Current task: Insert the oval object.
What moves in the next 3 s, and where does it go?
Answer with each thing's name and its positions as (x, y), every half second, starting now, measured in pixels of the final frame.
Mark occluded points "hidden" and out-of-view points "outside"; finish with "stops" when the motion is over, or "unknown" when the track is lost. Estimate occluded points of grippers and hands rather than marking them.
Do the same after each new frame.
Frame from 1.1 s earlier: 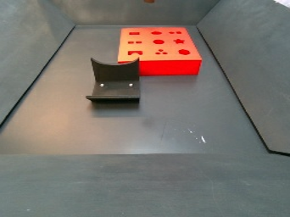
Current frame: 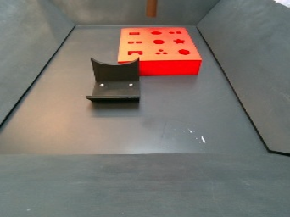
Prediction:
brown oval peg: (151, 8) (153, 13) (154, 17) (156, 17) (157, 16) (158, 17) (159, 19)

